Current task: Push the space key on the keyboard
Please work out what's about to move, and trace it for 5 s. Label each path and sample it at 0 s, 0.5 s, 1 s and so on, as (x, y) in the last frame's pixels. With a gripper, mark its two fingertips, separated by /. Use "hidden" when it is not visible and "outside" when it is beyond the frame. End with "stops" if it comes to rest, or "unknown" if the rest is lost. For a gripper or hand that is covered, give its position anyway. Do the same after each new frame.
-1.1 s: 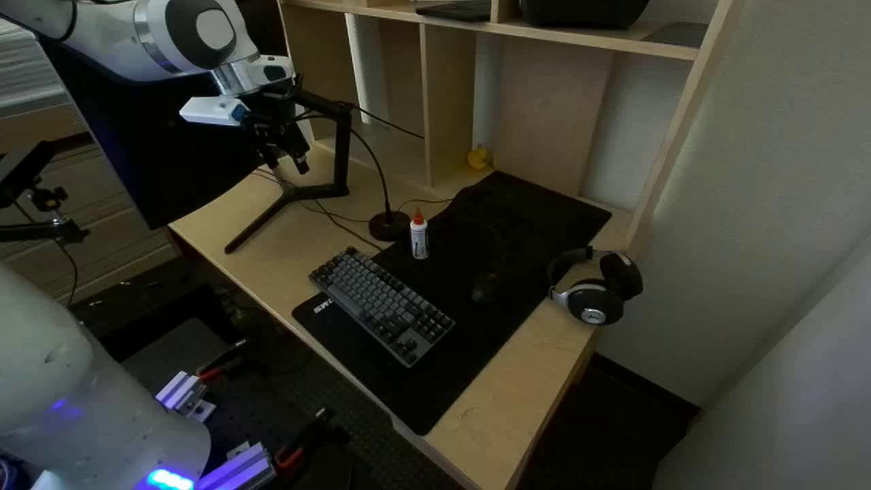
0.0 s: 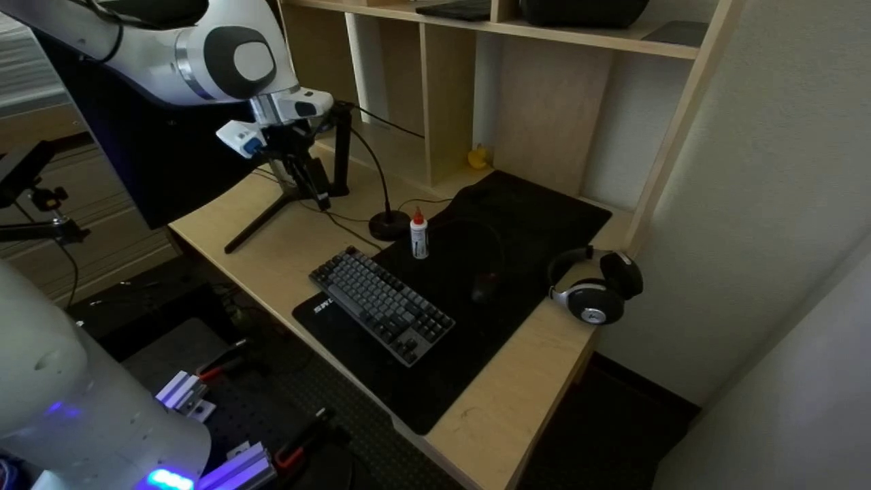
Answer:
gripper: (326, 206)/(307, 194) (299, 249)/(287, 229) (306, 276)/(301, 253) (310, 310)/(311, 284) (328, 317)/(329, 289) (334, 324)/(335, 296) (333, 320)/(336, 291) (332, 320)/(336, 290) (329, 318)/(334, 289) (325, 310)/(332, 280) (324, 300)/(333, 271)

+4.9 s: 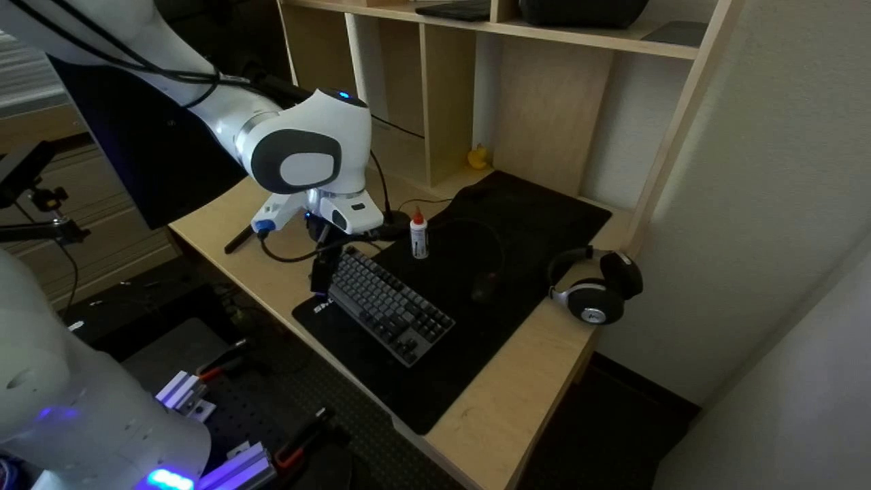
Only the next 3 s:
gripper: (324, 301)/(333, 271) (322, 299)/(332, 269) (309, 301)/(321, 271) (309, 301)/(321, 271) (316, 317)/(328, 287) (322, 328)/(335, 298) (326, 344)/(338, 316)

